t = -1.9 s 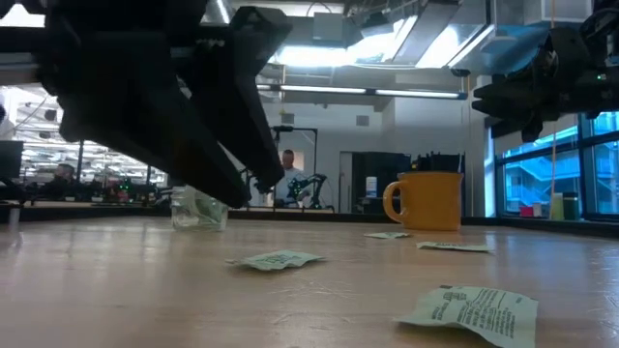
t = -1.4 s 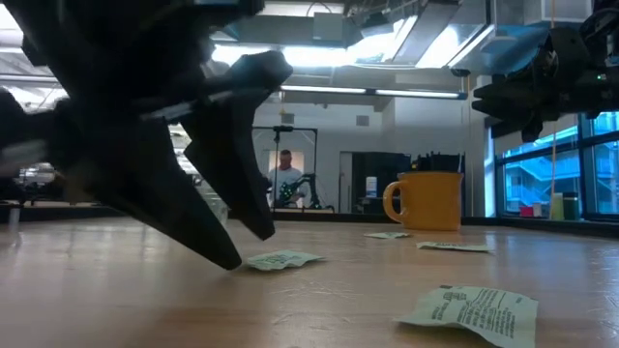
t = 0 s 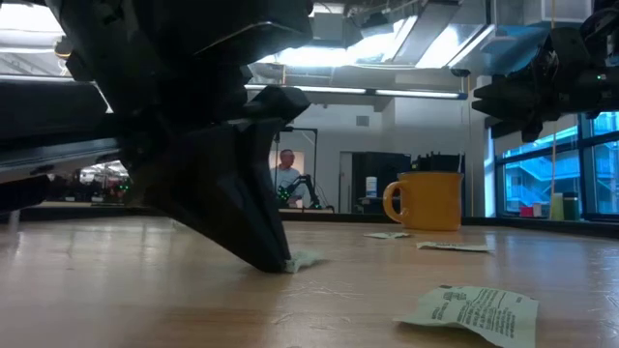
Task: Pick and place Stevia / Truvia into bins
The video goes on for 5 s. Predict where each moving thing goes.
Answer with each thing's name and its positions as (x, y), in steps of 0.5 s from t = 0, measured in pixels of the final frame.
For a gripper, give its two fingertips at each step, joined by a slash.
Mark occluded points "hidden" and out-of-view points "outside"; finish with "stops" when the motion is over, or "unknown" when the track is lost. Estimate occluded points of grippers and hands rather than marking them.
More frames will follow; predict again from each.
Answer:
green sweetener packet: (284, 260) (237, 243) (253, 46) (212, 88) (204, 136) (204, 162) (199, 183) (196, 196) stops
robot's left gripper: (266, 286)/(263, 288) (243, 217)/(243, 217) (262, 11)/(262, 11) (219, 62)/(219, 62) (211, 114)/(211, 114) (212, 142)/(212, 142) (203, 170)/(203, 170) (204, 174)/(201, 172) (239, 128)/(237, 124) (287, 47)/(282, 41) (319, 66)/(316, 56)
robot's right gripper: (473, 94)/(471, 105) (473, 94)/(471, 105) (473, 94)/(471, 105) (473, 94)/(471, 105) (473, 94)/(471, 105) (473, 94)/(471, 105) (473, 94)/(471, 105) (473, 94)/(471, 105) (473, 94)/(471, 105) (473, 94)/(471, 105) (493, 51)/(483, 64)

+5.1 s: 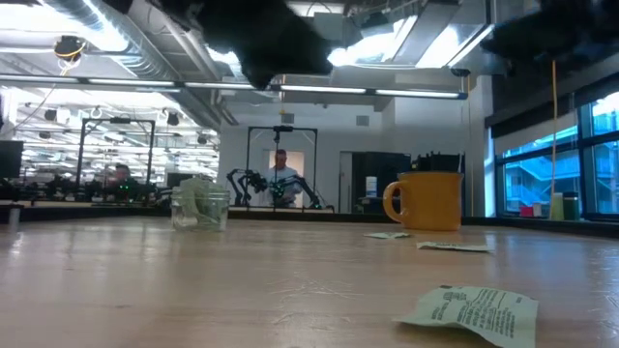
green sweetener packet: (476, 311) (476, 311) (476, 311) (476, 311) (476, 311) (476, 311) (476, 311) (493, 315) (510, 319) (510, 308) (505, 294)
robot's left gripper: (334, 60)/(333, 48) (348, 32)/(345, 17) (324, 62)/(323, 61) (435, 132)/(435, 132) (445, 176)/(445, 176) (467, 209)/(467, 209) (461, 222)/(461, 222) (470, 303)/(470, 303) (461, 314)/(461, 314) (461, 305)/(461, 305) (466, 279)/(466, 279)
robot's right gripper: (493, 31)/(481, 43) (476, 41)/(453, 54) (509, 37)/(478, 73) (535, 112)/(514, 146) (533, 134)/(520, 162) (517, 136)/(521, 165) (505, 118)/(509, 152) (519, 122)/(527, 156) (504, 159)/(524, 200) (540, 234)/(559, 268) (539, 278)/(559, 307)

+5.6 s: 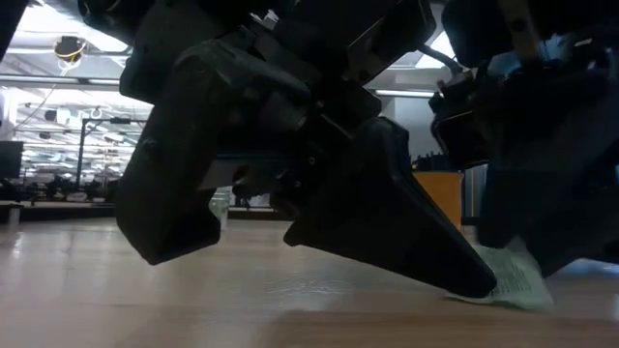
green sweetener packet: (499, 276) (500, 274) (498, 275) hidden hidden hidden (329, 2) (314, 9) (304, 13) stops
robot's left gripper: (465, 282)/(465, 283) (460, 288)/(460, 288) (458, 294)/(458, 294) (452, 261)/(451, 268) (364, 60)/(361, 56) outside outside (296, 6)/outside (304, 30)/outside (313, 7)/outside (316, 2)/outside
robot's right gripper: (468, 269)/(489, 303) (475, 271)/(496, 306) (490, 282)/(506, 309) (502, 295)/(503, 297) (387, 172)/(387, 173) (346, 32)/(346, 33) outside (326, 11)/(326, 11) (314, 10)/(314, 11) stops

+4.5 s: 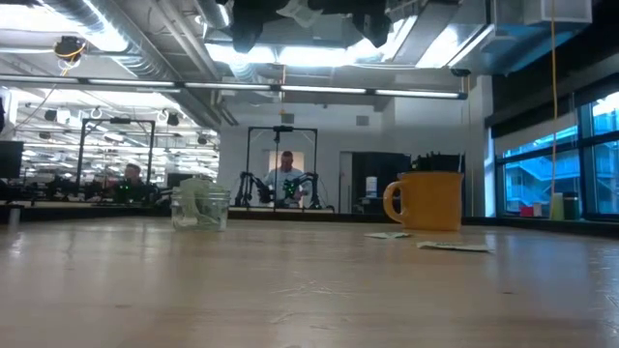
green sweetener packet: (300, 12) (300, 13) (279, 10) (259, 8) (238, 34) (217, 103) (210, 146) (213, 171) (210, 194) stops
robot's left gripper: (313, 7)/outside (316, 2)/outside outside outside (242, 17)/(242, 17) (219, 98)/(219, 98) (224, 124)/(224, 124) (226, 156)/(226, 156) (223, 181)/(223, 180) (226, 179)/(226, 177) (229, 171)/(228, 168)
robot's right gripper: (312, 7)/(312, 8) (312, 7)/(312, 8) outside/(310, 2) (341, 9)/(340, 33) (345, 19)/(345, 42) (336, 31)/(340, 49) (331, 40)/(338, 58) (332, 41)/(339, 59) (333, 41)/(339, 59) (336, 47)/(342, 64) (343, 55)/(349, 71)

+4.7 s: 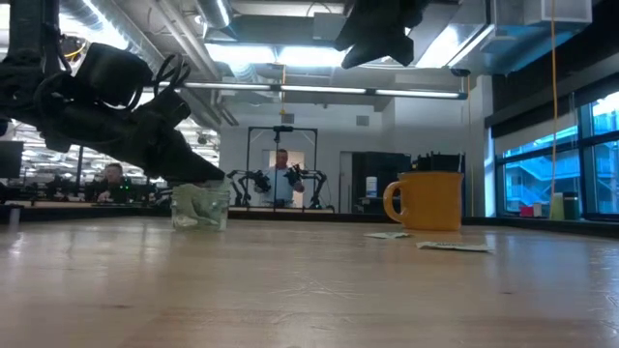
robot's left gripper: (227, 178)/(226, 175) (229, 172)/(227, 168) (232, 143)/(231, 138) (270, 49)/(264, 39) (313, 68)/(309, 59) (380, 138)/(380, 136) (436, 177)/(436, 177) (429, 225)/(429, 225) (428, 240)/(428, 240) (425, 245)/(425, 245) (425, 245)/(425, 245)
robot's right gripper: (338, 49)/(344, 66) (344, 56)/(350, 72) (348, 58)/(353, 74) (400, 81)/(396, 97) (467, 176)/(471, 187) (496, 203)/(505, 211) (498, 169)/(507, 181) (467, 155)/(477, 171) (476, 209)/(487, 218) (480, 239)/(492, 249) (482, 237)/(497, 260)

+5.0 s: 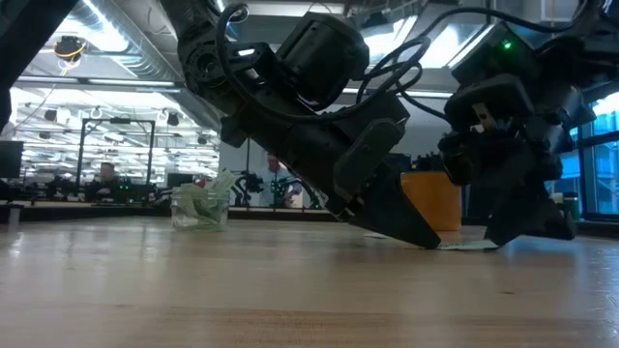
green sweetener packet: (460, 246) (459, 245) (458, 245) (405, 189) (363, 79) (363, 77) (348, 47) (355, 48) (342, 52) (273, 80) (198, 128)
robot's left gripper: (425, 245)/(425, 245) (425, 245)/(425, 245) (429, 220)/(432, 219) (360, 77)/(365, 61) (337, 68)/(339, 47) (306, 91)/(307, 68) (332, 74)/(334, 51) (338, 61)/(339, 52) (339, 51)/(339, 51) (235, 77)/(235, 77) (189, 141)/(189, 141)
robot's right gripper: (482, 237)/(497, 260) (486, 244)/(494, 256) (476, 244)/(477, 245) (431, 178)/(431, 178) (387, 73)/(387, 73) (390, 70)/(390, 70) (374, 43)/(374, 43) (383, 50)/(383, 50) (383, 48)/(383, 51) (433, 63)/(428, 79) (426, 62)/(421, 79)

